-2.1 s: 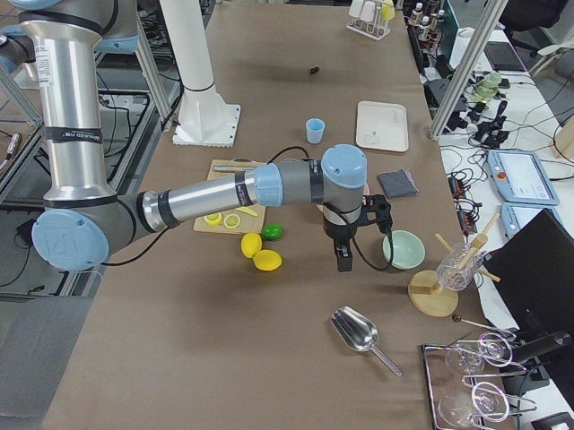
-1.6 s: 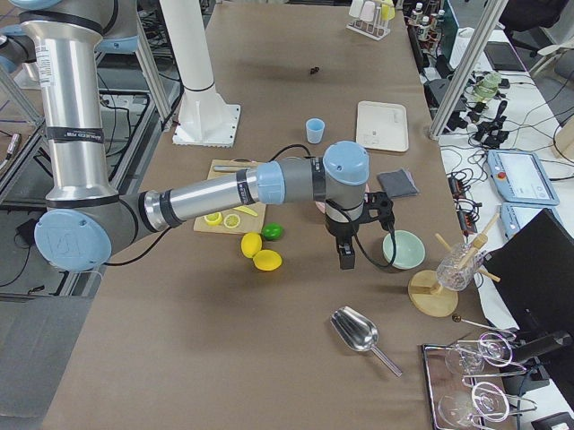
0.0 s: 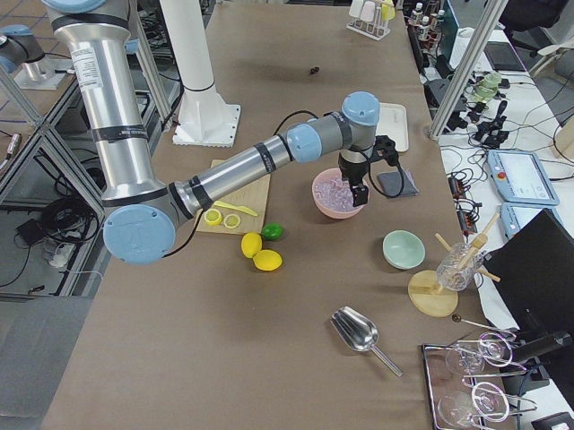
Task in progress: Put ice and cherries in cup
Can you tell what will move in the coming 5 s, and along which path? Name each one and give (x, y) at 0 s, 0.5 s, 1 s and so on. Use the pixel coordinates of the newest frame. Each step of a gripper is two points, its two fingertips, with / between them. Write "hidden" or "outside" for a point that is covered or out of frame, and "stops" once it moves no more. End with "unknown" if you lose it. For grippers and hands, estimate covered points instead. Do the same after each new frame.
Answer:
clear ice cube: (349, 193) (349, 193) (349, 193) (349, 193) (349, 193) (349, 193) (349, 193) (349, 193) (348, 192) (348, 191) (345, 163)
robot's right gripper: (345, 180)/(356, 204) (340, 174)/(350, 194) (336, 175)/(344, 194) (342, 174)/(351, 192) (347, 178)/(355, 194) (347, 180)/(353, 195) (344, 184)/(350, 197) (343, 186)/(348, 198) (342, 190)/(346, 199) (344, 189)/(346, 194) (345, 168)/(347, 173)

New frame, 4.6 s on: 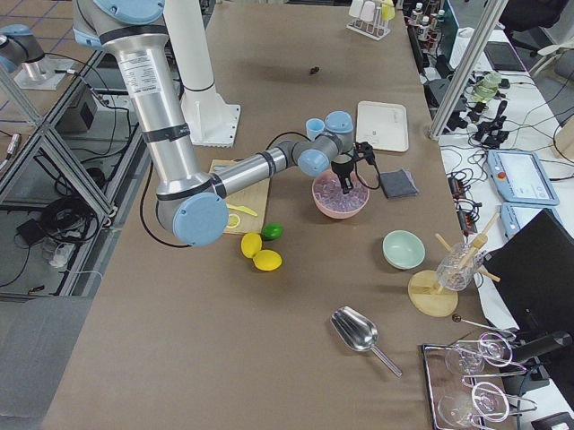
clear ice cube: (348, 191) (345, 159) (342, 128) (331, 118) (324, 110) hidden hidden hidden hidden hidden hidden
robot's right gripper: (344, 188)/(346, 193) (345, 164)/(347, 169) (337, 128)/(338, 133) (324, 109)/(324, 113) (318, 110)/(318, 114) (316, 110)/(317, 126) (325, 138)/(329, 154) (332, 160)/(339, 175) (332, 172)/(339, 187) (332, 181)/(337, 196) (328, 181)/(331, 193)

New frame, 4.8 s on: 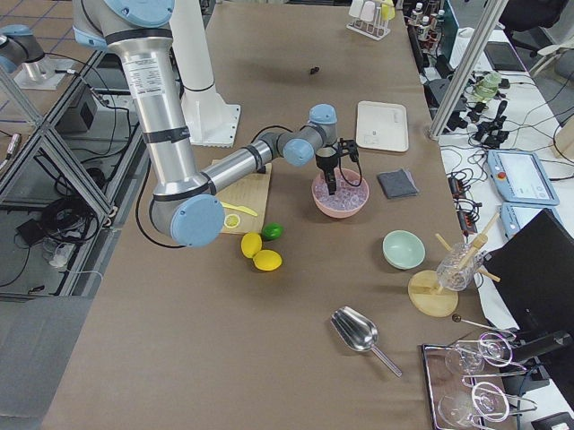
clear ice cube: (333, 192) (333, 190) (333, 189) (333, 183) (328, 148) (324, 118) hidden hidden hidden hidden hidden
robot's right gripper: (328, 180)/(332, 194) (328, 184)/(330, 193) (326, 187)/(328, 193) (331, 181)/(333, 188) (332, 142)/(333, 148) (323, 111)/(322, 117) (318, 108)/(318, 113) (317, 107)/(317, 117) (321, 123)/(322, 138) (331, 156)/(335, 171) (339, 170)/(345, 185)

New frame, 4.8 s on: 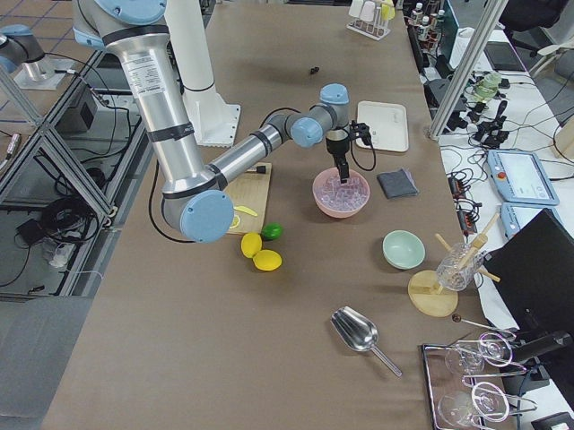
clear ice cube: (357, 197) (357, 197) (357, 197) (357, 197) (357, 197) (357, 195) (352, 174) (338, 144) (319, 118) hidden hidden
robot's right gripper: (337, 166)/(343, 182) (341, 177)/(347, 192) (347, 183)/(353, 195) (351, 188)/(356, 198) (351, 191)/(356, 200) (352, 194)/(354, 198) (351, 174)/(353, 177) (332, 136)/(333, 140) (312, 111)/(312, 114) stops

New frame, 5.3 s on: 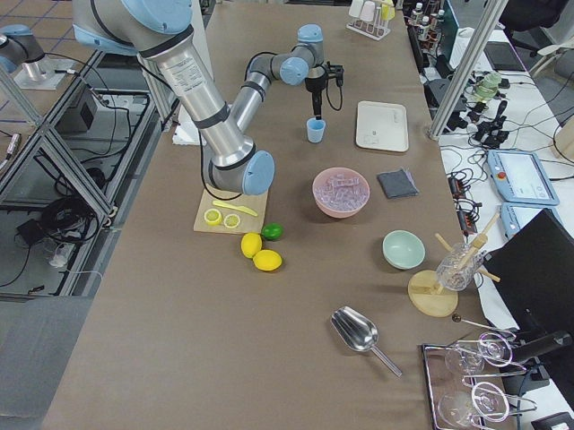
robot's left gripper: outside outside outside (338, 24)/(336, 32) (332, 45)/(329, 54) (321, 61)/(318, 68) (319, 64)/(316, 71) (318, 68)/(316, 72) stops
robot's right gripper: (319, 106)/(319, 119) (346, 134)/(351, 152) (355, 188)/(363, 213) (334, 232)/(342, 263) (328, 236)/(335, 268) (328, 235)/(336, 266) (330, 234)/(337, 265) stops

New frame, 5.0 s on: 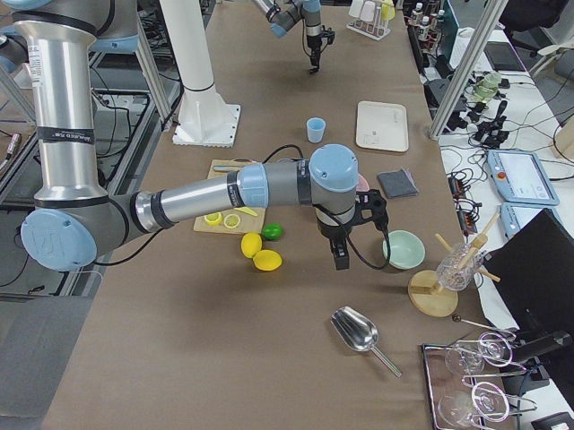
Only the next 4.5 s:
dark cherries: (314, 70) (317, 68) (321, 67) (325, 68) (325, 80) (317, 101) hidden hidden hidden hidden
robot's left gripper: (316, 69)/(315, 72) (316, 69)/(315, 71) (319, 65)/(318, 67) (332, 61)/(332, 63) (327, 80)/(328, 83) (317, 96)/(319, 99) (315, 102)/(316, 105) (314, 102)/(316, 107) (314, 95)/(317, 105) (325, 58)/(326, 68)
robot's right gripper: (333, 232)/(340, 264) (334, 231)/(342, 263) (337, 229)/(345, 261) (337, 230)/(345, 261) (334, 232)/(341, 264) (330, 237)/(335, 270) (325, 242)/(329, 276) stops

